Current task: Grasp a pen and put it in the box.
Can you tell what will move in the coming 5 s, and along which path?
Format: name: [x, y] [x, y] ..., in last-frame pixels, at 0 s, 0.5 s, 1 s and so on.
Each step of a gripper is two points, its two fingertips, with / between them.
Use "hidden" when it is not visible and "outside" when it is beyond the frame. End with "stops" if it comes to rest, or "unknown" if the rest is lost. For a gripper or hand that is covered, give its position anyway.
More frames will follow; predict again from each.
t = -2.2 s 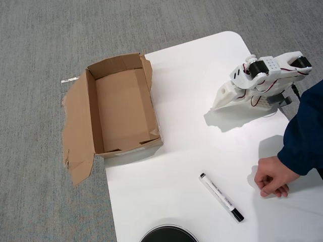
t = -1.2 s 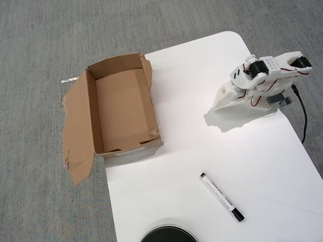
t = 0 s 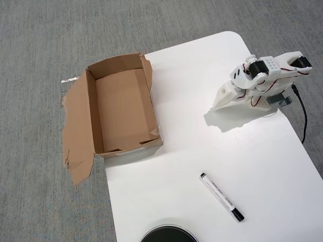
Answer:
gripper: [215, 107]/[216, 107] [215, 107]/[216, 107] [220, 116]/[220, 116] [225, 118]/[226, 118] [224, 122]/[224, 122] [224, 126]/[224, 127] [236, 134]/[236, 134] [243, 143]/[243, 143] [245, 155]/[245, 154] [239, 172]/[239, 172] [238, 176]/[238, 175]

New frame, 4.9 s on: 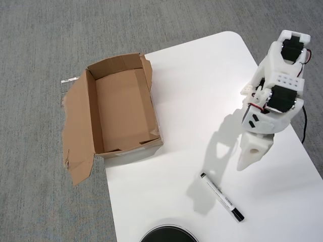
black and white marker pen: [222, 197] [222, 197] [222, 197] [222, 197] [222, 197] [222, 197] [222, 197] [219, 200] [214, 205] [208, 210] [214, 205]
gripper: [240, 171]/[240, 170] [232, 193]/[232, 193] [230, 194]/[230, 194] [227, 193]/[227, 192] [226, 192]/[228, 186] [226, 192]/[230, 179] [226, 201]/[229, 188] [221, 212]/[224, 200] [226, 214]/[228, 201] [229, 216]/[230, 203] [228, 217]/[230, 203]

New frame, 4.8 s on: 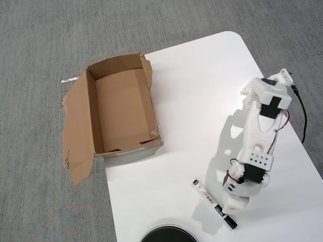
black and white marker pen: [215, 204] [213, 206] [208, 211] [208, 211] [209, 209] [212, 207] [212, 207] [209, 210] [210, 209] [212, 205] [216, 199]
gripper: [228, 217]/[230, 203] [226, 219]/[228, 205] [222, 216]/[224, 203] [218, 197]/[220, 184] [216, 185]/[216, 171] [218, 186]/[211, 173] [213, 200]/[198, 200] [218, 184]/[205, 185] stops

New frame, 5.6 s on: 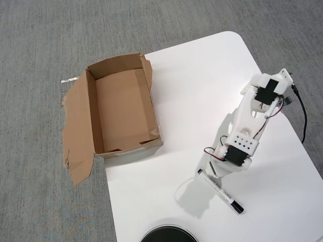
black and white marker pen: [221, 191] [221, 191] [221, 191] [221, 191] [222, 190] [224, 188] [226, 187] [230, 185] [223, 184] [197, 171] [150, 130]
gripper: [224, 169]/[212, 174] [231, 174]/[219, 180] [234, 191]/[222, 198] [233, 189]/[222, 196] [232, 187]/[221, 194] [231, 186]/[219, 192] [231, 181]/[220, 188] [232, 179]/[229, 181] [229, 180]/[226, 181] [198, 168]/[195, 168] [152, 133]/[149, 132]

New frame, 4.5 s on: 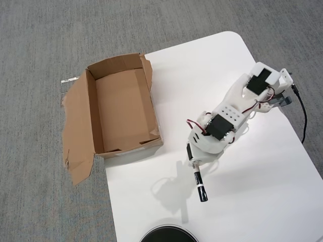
black and white marker pen: [197, 171] [150, 130] [132, 109] [134, 109] [135, 116] [127, 115] [115, 112] stops
gripper: [198, 168]/[195, 168] [152, 133]/[149, 132] [131, 113]/[129, 111] [135, 111]/[133, 109] [139, 115]/[136, 113] [140, 117]/[128, 109] [132, 115]/[120, 106] [133, 77]/[121, 56] [141, 59]/[136, 41] [149, 47]/[153, 53] [189, 50]/[196, 58]

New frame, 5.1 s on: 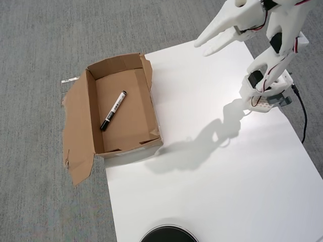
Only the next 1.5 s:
gripper: [191, 51]/[198, 59] [202, 56]/[210, 61] [220, 72]/[229, 74] [210, 88]/[217, 89]

